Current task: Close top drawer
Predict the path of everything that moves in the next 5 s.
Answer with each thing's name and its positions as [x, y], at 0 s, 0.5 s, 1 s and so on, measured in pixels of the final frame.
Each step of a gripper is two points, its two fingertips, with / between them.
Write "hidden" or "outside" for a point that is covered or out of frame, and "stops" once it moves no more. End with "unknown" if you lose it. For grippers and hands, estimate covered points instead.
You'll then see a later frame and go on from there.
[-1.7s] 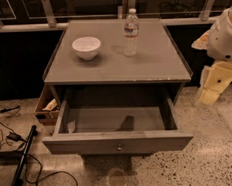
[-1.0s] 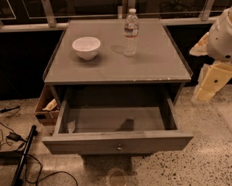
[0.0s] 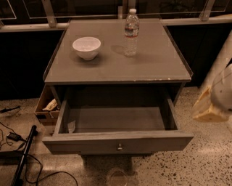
gray top drawer: [117, 119] [117, 119] [117, 119] [117, 119] [117, 119] [117, 119] [117, 119] [117, 119] [117, 118] [117, 116] [117, 110]
robot gripper with yellow fingers: [192, 110]/[194, 117] [191, 128]/[192, 133] [190, 145]/[191, 150] [185, 156]/[186, 161] [180, 160]/[181, 165] [176, 161]/[177, 166] [171, 162]/[172, 167] [159, 156]/[160, 161] [152, 150]/[153, 154] [148, 143]/[149, 146] [147, 134]/[147, 138]

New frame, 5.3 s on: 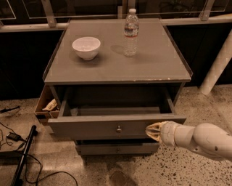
gray top drawer: [117, 107] [117, 101] [117, 96] stops
robot gripper with yellow fingers: [146, 129]/[146, 132] [141, 120]/[141, 124] [134, 113]/[134, 116] [131, 112]/[131, 115] [134, 122]/[135, 125] [140, 138]/[141, 141] [146, 153]/[147, 157] [144, 142]/[153, 168] [143, 134]/[158, 176] [146, 130]/[162, 178] [152, 130]/[165, 170]

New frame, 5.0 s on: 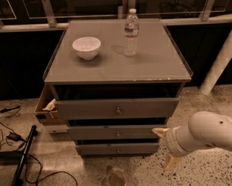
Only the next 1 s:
robot gripper with yellow fingers: [152, 130]/[165, 170] [166, 129]/[176, 158] [165, 124]/[181, 165]

